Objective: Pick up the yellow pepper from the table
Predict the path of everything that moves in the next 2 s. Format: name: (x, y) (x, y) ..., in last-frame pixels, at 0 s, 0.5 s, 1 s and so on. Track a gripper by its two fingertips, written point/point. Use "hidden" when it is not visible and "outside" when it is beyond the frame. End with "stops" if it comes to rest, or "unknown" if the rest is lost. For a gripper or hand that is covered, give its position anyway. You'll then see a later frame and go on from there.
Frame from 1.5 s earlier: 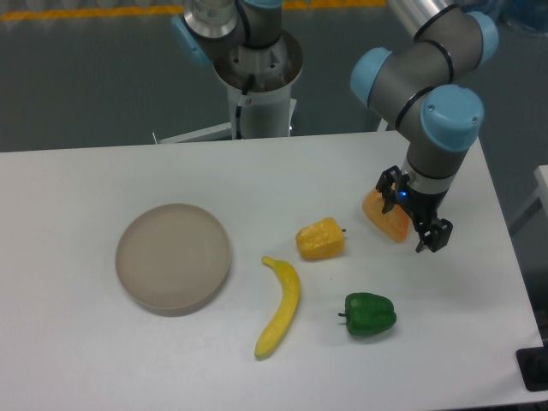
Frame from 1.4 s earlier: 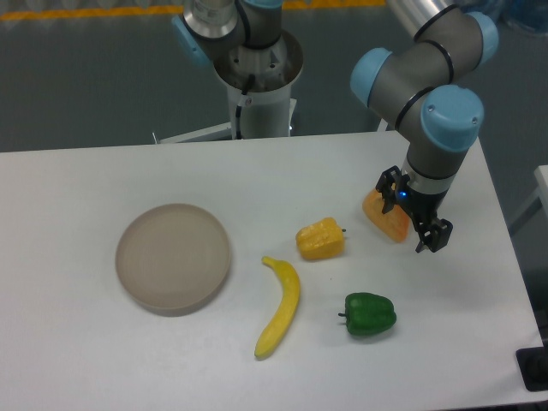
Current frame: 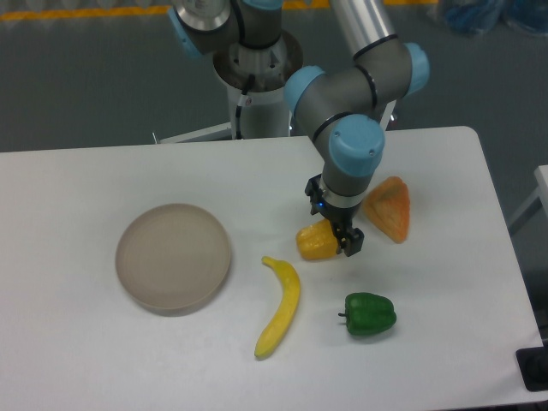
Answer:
yellow bell pepper: (320, 239) (320, 239) (325, 243) (355, 231) (383, 230)
gripper: (344, 249)/(320, 213) (330, 251)/(308, 216) (332, 246)/(323, 232) (367, 231)/(355, 216) (394, 231)/(385, 220)

